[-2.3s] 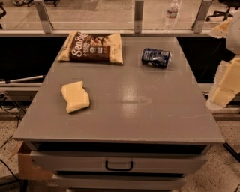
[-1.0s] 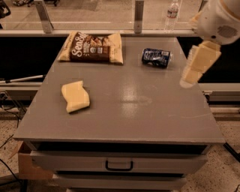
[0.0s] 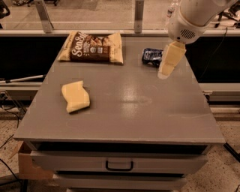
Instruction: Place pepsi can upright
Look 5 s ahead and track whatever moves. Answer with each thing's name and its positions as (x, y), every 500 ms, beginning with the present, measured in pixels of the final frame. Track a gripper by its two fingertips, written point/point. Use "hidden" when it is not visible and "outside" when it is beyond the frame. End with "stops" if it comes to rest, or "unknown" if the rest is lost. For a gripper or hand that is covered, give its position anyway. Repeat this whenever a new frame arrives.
blue pepsi can: (156, 58) (156, 58) (156, 58) (156, 58) (156, 58) (156, 58) (156, 57) (155, 55) (154, 51) (153, 47) (154, 47)
robot gripper: (162, 76)/(172, 28) (153, 75)/(159, 35) (149, 73)/(153, 37) (148, 73)/(152, 39) (148, 72)/(151, 40) (146, 68)/(149, 48) (145, 65)/(148, 50) (144, 61)/(147, 47) (143, 56)/(146, 42) (142, 51)/(146, 37) (143, 49)/(146, 35)

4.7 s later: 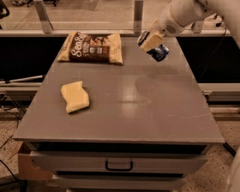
blue pepsi can: (153, 46) (155, 47) (157, 48) (158, 49) (156, 52) (157, 54) (157, 55) (156, 56) (155, 58) stops
robot gripper: (142, 49)/(145, 35) (144, 49)/(147, 35) (148, 48)/(151, 34) (149, 48)/(154, 35) (149, 50)/(155, 37) (150, 51)/(156, 38) (150, 52)/(156, 39) (150, 53)/(156, 41) (149, 55)/(156, 43) (149, 57)/(158, 43) (149, 63)/(163, 41)

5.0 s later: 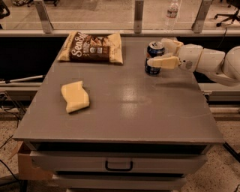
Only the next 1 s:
robot gripper: (149, 63)/(163, 41) (153, 69)/(171, 39) (157, 74)/(173, 40)

